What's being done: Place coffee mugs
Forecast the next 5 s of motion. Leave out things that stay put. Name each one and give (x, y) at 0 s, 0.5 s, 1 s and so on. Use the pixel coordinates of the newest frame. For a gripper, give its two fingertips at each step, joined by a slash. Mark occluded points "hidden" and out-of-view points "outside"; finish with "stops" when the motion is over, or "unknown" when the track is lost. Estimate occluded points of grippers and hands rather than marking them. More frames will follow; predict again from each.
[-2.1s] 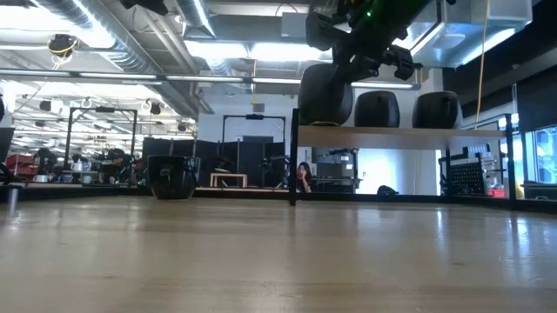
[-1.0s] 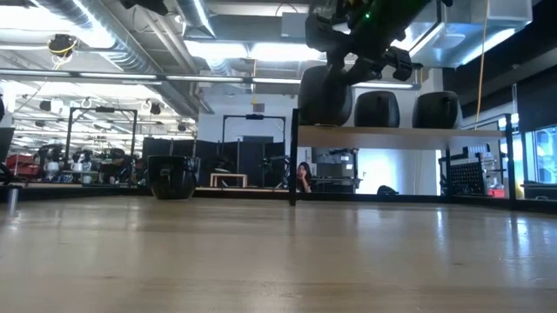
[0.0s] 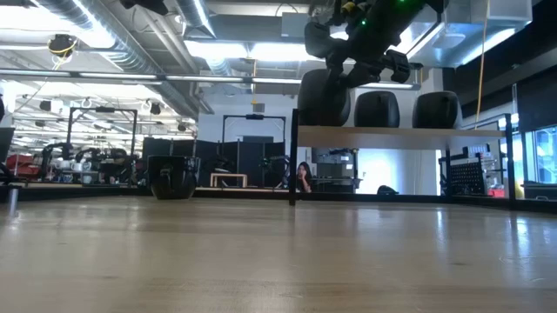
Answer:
robot's left gripper: (166, 13)/(162, 1) (166, 13)/(162, 2) (166, 13)/(162, 2) (165, 13)/(162, 2) (166, 13)/(162, 2) (167, 14)/(165, 4) (168, 14)/(165, 5) (168, 14)/(165, 4) (168, 14)/(166, 4) (168, 14)/(166, 4) (176, 15)/(175, 5)
robot's right gripper: (325, 84)/(339, 89) (326, 81)/(340, 86) (328, 63)/(342, 70) (342, 32)/(354, 41) (393, 47)/(405, 53) (400, 87)/(401, 88) (391, 101)/(392, 101) (380, 97)/(381, 97) (374, 95)/(376, 95) (372, 85)/(373, 85) (340, 15)/(341, 17)

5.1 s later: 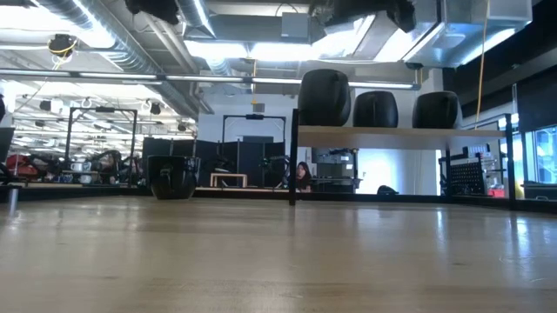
glossy black mug: (172, 177) (172, 177) (172, 177) (172, 177) (174, 176) (176, 175) (190, 159) (211, 133) (236, 145) (258, 164) (266, 172)
robot's left gripper: (177, 23)/(176, 13) (165, 90)/(166, 86) (182, 135)/(184, 134) (184, 139)/(187, 137) (177, 161)/(179, 159) (180, 172)/(180, 172) (199, 150)/(199, 149) (213, 122)/(213, 121) (243, 103)/(243, 102) (263, 150)/(263, 149) (272, 132)/(272, 127)
robot's right gripper: (336, 16)/(337, 18) (319, 30)/(320, 31) (318, 28)/(319, 30) (318, 29)/(319, 31) (318, 29)/(319, 31) (318, 29)/(319, 31) (319, 26)/(320, 28) (334, 2)/(335, 5) outside/(360, 1) (376, 10)/(377, 12) (379, 15)/(379, 17)

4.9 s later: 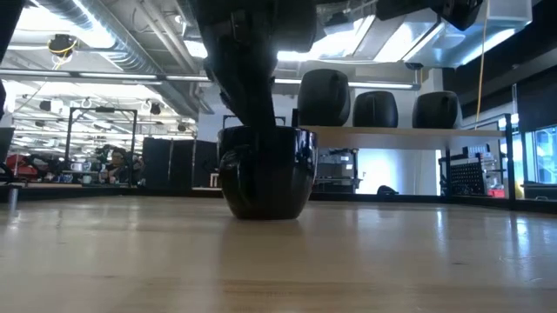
glossy black mug: (266, 172) (266, 172) (266, 172) (266, 172) (268, 173) (273, 174) (281, 175) (282, 175) (279, 175) (277, 175) (285, 168)
robot's left gripper: (271, 145)/(272, 142) outside outside outside stops
robot's right gripper: (379, 13)/(379, 16) outside outside (213, 57)/(260, 91) (199, 148)/(237, 166) (234, 170)/(269, 181) (282, 150)/(318, 157) (261, 138)/(299, 149) (260, 159)/(294, 164) (265, 174)/(285, 176) (271, 171)/(280, 172)

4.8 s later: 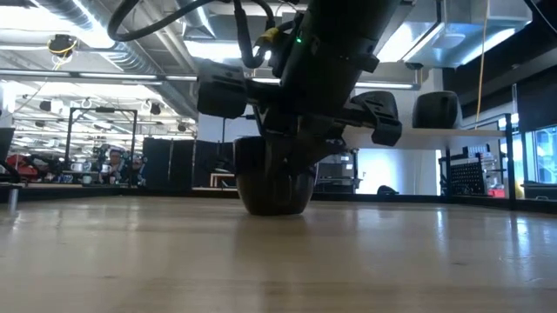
glossy black mug: (275, 175) (300, 159) (325, 124) (360, 63) (373, 50) (399, 56) (403, 79) (401, 90) (398, 98) (393, 101) (387, 102)
robot's right gripper: (271, 172)/(280, 173) (293, 134)/(302, 136) (327, 87)/(336, 91) (365, 27)/(373, 31) (381, 14)/(387, 17) (409, 28)/(413, 31) (405, 59)/(409, 60) (401, 74)/(405, 76) (398, 83)/(402, 84) (390, 86)/(394, 87) (378, 87)/(383, 88)

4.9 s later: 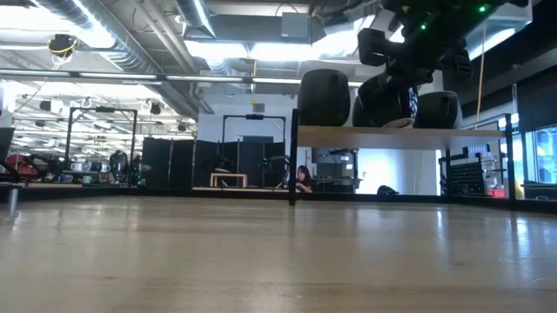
glossy black mug: (387, 102) (388, 101) (405, 84) (405, 57) (377, 31) (296, 164) (287, 163) (285, 163) (289, 164) (284, 162) (229, 160)
robot's right gripper: (381, 87)/(385, 88) (376, 86)/(379, 87) (380, 79)/(380, 79) (386, 45)/(386, 45) outside (345, 31)/(345, 31) (337, 58)/(343, 78) (331, 169)/(335, 181) (310, 222)/(316, 220) (307, 232)/(308, 231) (196, 96)/(196, 97)

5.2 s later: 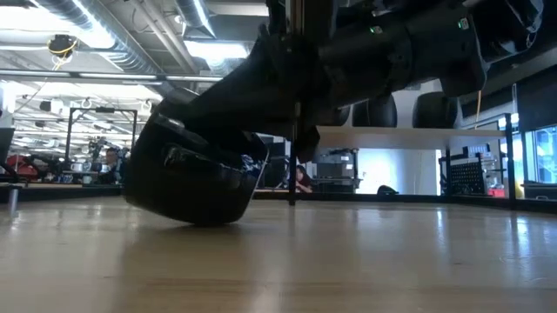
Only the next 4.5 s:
glossy black mug: (195, 160) (195, 159) (172, 150) (135, 135) (140, 119) (144, 159) (148, 167) stops
robot's left gripper: outside (157, 58)/(142, 48) (196, 123)/(171, 125) (204, 147)/(199, 148) (182, 123)/(180, 122) (161, 168)/(160, 168) (190, 145)/(184, 139) (156, 17)/(145, 3) outside outside
robot's right gripper: (187, 116)/(188, 116) (207, 100)/(207, 100) (208, 90)/(220, 112) (225, 79)/(236, 102) (290, 55)/(295, 75) (319, 97)/(323, 110) (317, 95)/(329, 117) outside/(287, 42) (166, 35)/(219, 68) (129, 130)/(187, 149)

